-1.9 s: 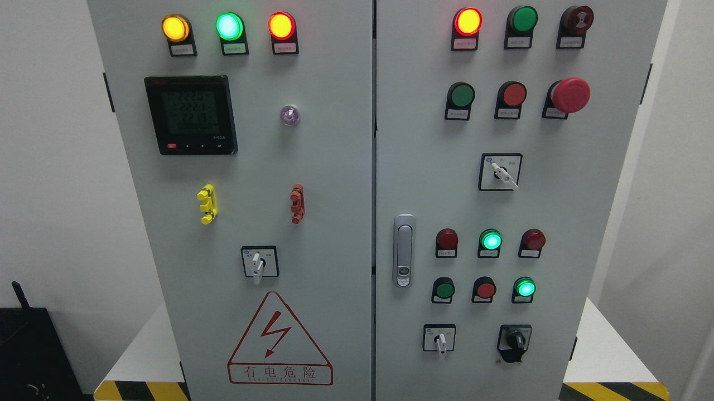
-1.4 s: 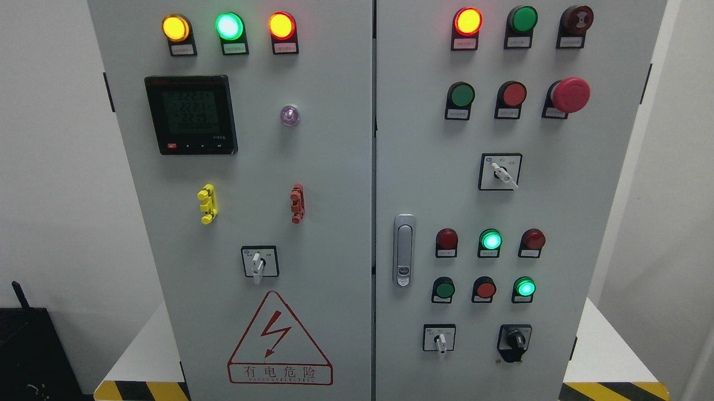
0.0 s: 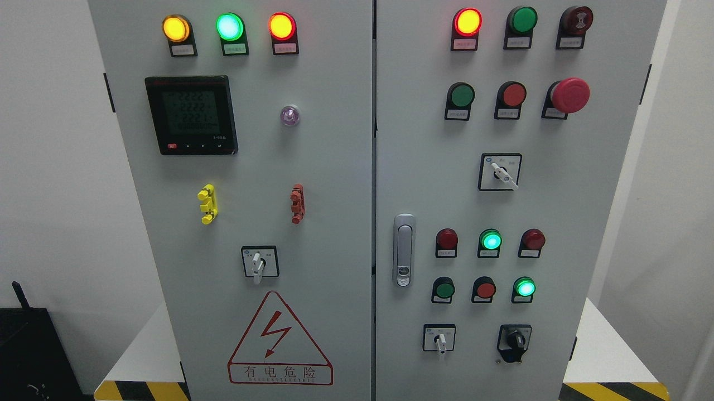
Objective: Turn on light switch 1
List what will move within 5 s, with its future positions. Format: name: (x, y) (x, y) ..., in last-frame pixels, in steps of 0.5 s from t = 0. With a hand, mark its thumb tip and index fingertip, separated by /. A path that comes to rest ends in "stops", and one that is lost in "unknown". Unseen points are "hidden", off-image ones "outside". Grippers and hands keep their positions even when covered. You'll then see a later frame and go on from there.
grey robot hand: outside outside outside outside (242, 378)/(226, 375) (249, 346)/(233, 346) (255, 323)/(238, 325) (260, 307)/(243, 309) (265, 290)/(248, 293) (264, 283)/(247, 287) (263, 277)/(247, 282)

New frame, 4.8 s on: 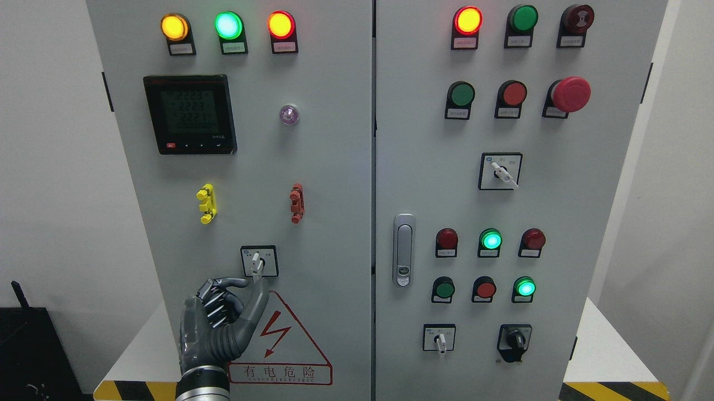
grey robot hand: (263, 278)/(247, 283) (263, 274)/(248, 279) (261, 270)/(247, 277) (260, 268)/(245, 275) (259, 267)/(245, 274) (258, 265)/(244, 274) stops

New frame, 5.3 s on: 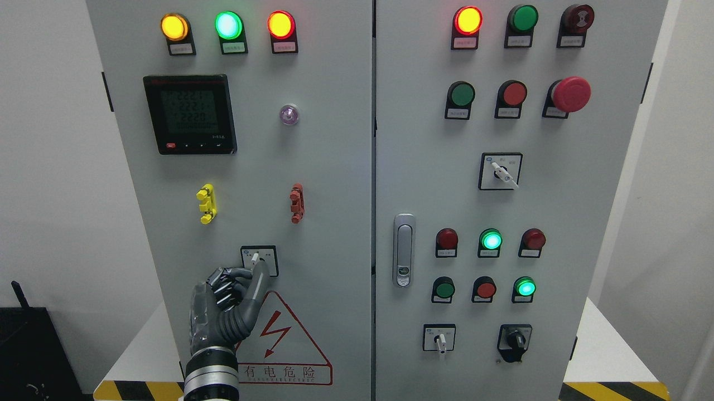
grey robot hand: (262, 262)/(252, 274) (262, 262)/(252, 274) (262, 261)/(252, 273) (262, 260)/(252, 273) (261, 259)/(250, 272) (258, 258)/(249, 272) (258, 258)/(249, 273) (261, 260)/(250, 275) (263, 262)/(251, 276) (254, 293)/(242, 303) outside

